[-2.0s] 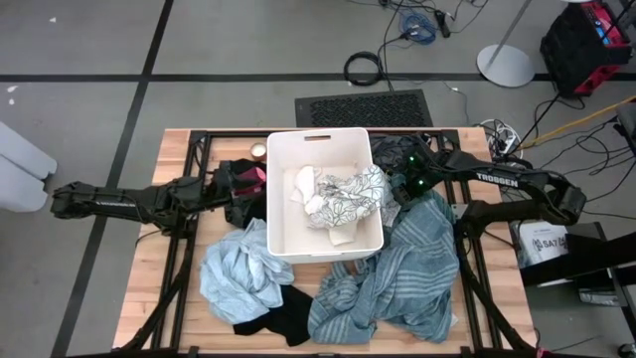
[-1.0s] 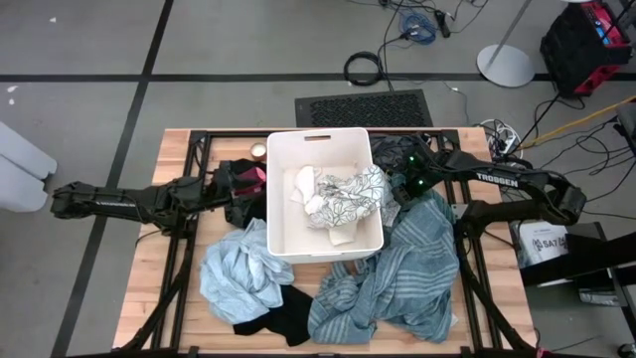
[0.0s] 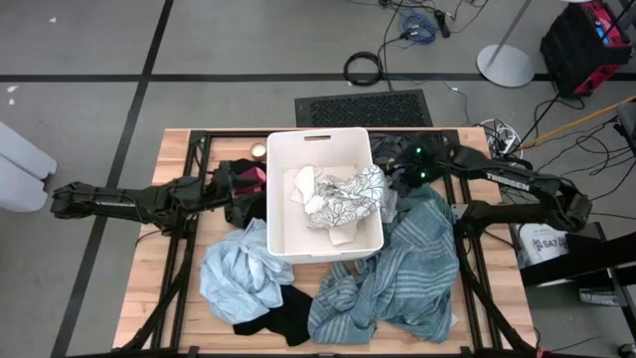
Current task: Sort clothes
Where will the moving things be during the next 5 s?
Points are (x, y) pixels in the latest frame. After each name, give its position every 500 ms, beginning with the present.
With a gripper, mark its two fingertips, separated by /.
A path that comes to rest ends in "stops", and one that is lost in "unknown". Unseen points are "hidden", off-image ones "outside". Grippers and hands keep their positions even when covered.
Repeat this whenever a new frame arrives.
white leaf-patterned cloth: (353, 198) (346, 194) (340, 189) (334, 185) (298, 184) (318, 183) (317, 197) stops
robot's right gripper: (388, 185)/(388, 185) (376, 139)/(376, 139) (330, 137)/(330, 137) (285, 122)/(285, 122) (291, 113)/(291, 113) (323, 118)/(323, 118) (335, 181)/(335, 180) (334, 174)/(335, 166) (361, 160)/(364, 151) (395, 166)/(401, 160) (400, 186)/(408, 182)

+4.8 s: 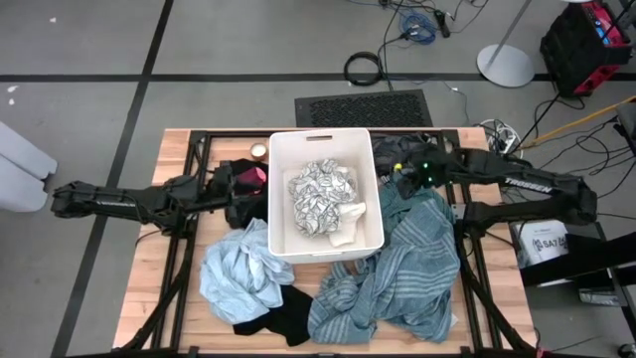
robot's left gripper: (265, 187)/(266, 197) (266, 192)/(267, 202) (268, 193)/(270, 204) (271, 194)/(273, 205) (270, 184)/(273, 196) (268, 176)/(271, 188) (269, 179)/(271, 191) (269, 178)/(270, 191) (249, 160)/(258, 167) (240, 161)/(249, 165) (242, 177)/(248, 185)
robot's right gripper: (399, 182)/(407, 178) (398, 185)/(405, 181) (397, 180)/(404, 176) (393, 173)/(401, 169) (392, 185)/(399, 180) (397, 192)/(404, 186) (399, 199)/(406, 193) stops

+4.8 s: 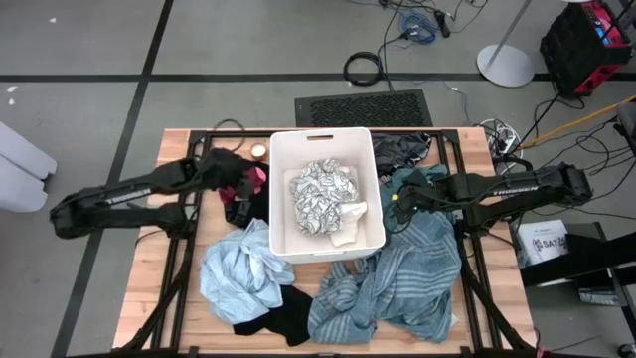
maroon and pink sock: (249, 176) (249, 176) (250, 176) (252, 159) (270, 149) (290, 156) (304, 165) (316, 173) (321, 174) (326, 174) (306, 180)
robot's left gripper: (242, 172)/(250, 178) (240, 180)/(246, 189) (242, 183)/(243, 185) (240, 164)/(240, 164) (264, 149)/(264, 149) (299, 166)/(299, 166) (310, 177)/(310, 177) (310, 176)/(310, 177) (294, 159)/(296, 169) (262, 173)/(267, 181) (236, 175)/(241, 185)
robot's right gripper: (400, 201)/(408, 196) (400, 203)/(407, 198) (400, 203)/(407, 197) (396, 192)/(403, 185) (356, 166)/(359, 156) (324, 178)/(326, 163) (319, 179)/(323, 158) (321, 168)/(321, 165) (334, 156)/(334, 156) (328, 169)/(328, 168) (338, 170)/(343, 158)

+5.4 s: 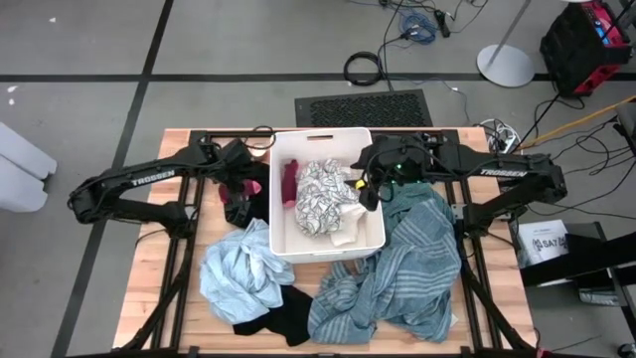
maroon and pink sock: (240, 190) (240, 190) (240, 187) (241, 183) (243, 170) (245, 158) (293, 182) (312, 203) (314, 201) (318, 195) (322, 195)
robot's left gripper: (242, 179)/(244, 189) (245, 181)/(247, 190) (246, 183)/(248, 190) (243, 175)/(244, 175) (241, 160)/(241, 160) (244, 149)/(244, 150) (292, 174)/(292, 174) (309, 194)/(309, 194) (310, 193)/(310, 193) (315, 187)/(313, 191) (308, 165)/(308, 172)
robot's right gripper: (345, 184)/(349, 170) (348, 202)/(352, 187) (352, 202)/(357, 188) (352, 203)/(357, 188) (353, 197)/(358, 183) (325, 191)/(328, 175) (324, 190)/(328, 174) (323, 197)/(325, 180) (315, 199)/(316, 186) (321, 188)/(321, 187) (336, 174)/(336, 173)

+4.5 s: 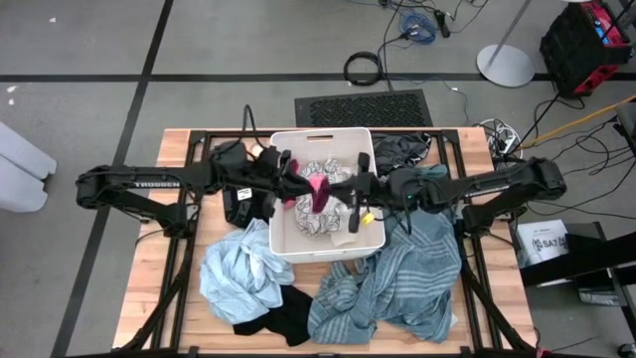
white leaf-patterned cloth: (322, 197) (322, 197) (322, 197) (322, 197) (322, 197) (322, 197) (322, 197) (322, 197) (322, 197) (318, 204) (314, 207)
maroon and pink sock: (289, 184) (289, 184) (289, 184) (289, 184) (289, 184) (289, 184) (289, 184) (289, 184) (289, 185) (281, 195) (277, 199)
maroon and pink sock: (319, 193) (322, 196) (325, 199) (332, 212) (336, 238) (336, 238) (336, 238) (336, 238) (336, 238) (335, 245) (335, 248)
white plastic bin: (326, 195) (326, 195) (326, 195) (326, 195) (326, 195) (326, 195) (326, 195) (326, 195) (326, 195) (320, 202) (318, 205)
robot's left gripper: (315, 186)/(314, 191) (307, 164)/(307, 171) (286, 149)/(288, 156) (281, 161)/(283, 168) (280, 161)/(282, 168) (278, 173)/(280, 180) (281, 172)/(283, 179) (282, 175)/(284, 183) (282, 177)/(284, 184) (277, 220)/(276, 227) (270, 213)/(268, 221)
robot's right gripper: (323, 186)/(323, 186) (336, 174)/(336, 174) (325, 192)/(326, 187) (343, 205)/(347, 193) (345, 200)/(349, 188) (393, 187)/(402, 178) (415, 179)/(425, 174) (408, 181)/(417, 177) (404, 187)/(413, 182) stops

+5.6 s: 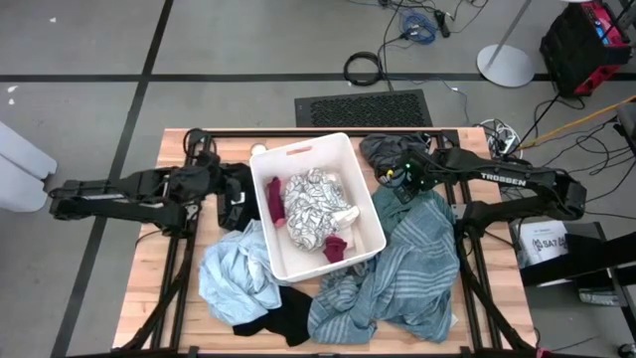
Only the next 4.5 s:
white leaf-patterned cloth: (313, 208) (315, 208) (322, 203) (325, 202) stops
maroon and pink sock: (275, 201) (277, 200) (286, 191) (290, 189) stops
white plastic bin: (317, 206) (318, 206) (324, 201) stops
robot's left gripper: (242, 170)/(247, 173) (256, 173)/(256, 173) (267, 157)/(267, 157) (270, 144)/(270, 144) (251, 183)/(252, 183) (247, 229)/(248, 230) (254, 228)/(257, 240) (252, 231)/(253, 239) (255, 237)/(255, 237) (248, 235)/(247, 235)
robot's right gripper: (404, 189)/(412, 183) (400, 185)/(408, 179) (393, 176)/(400, 170) (391, 178)/(398, 172) (394, 178)/(399, 172) (388, 183)/(390, 176) (389, 184)/(390, 177) (389, 186)/(391, 178) (389, 183)/(390, 175) (392, 176)/(388, 167)

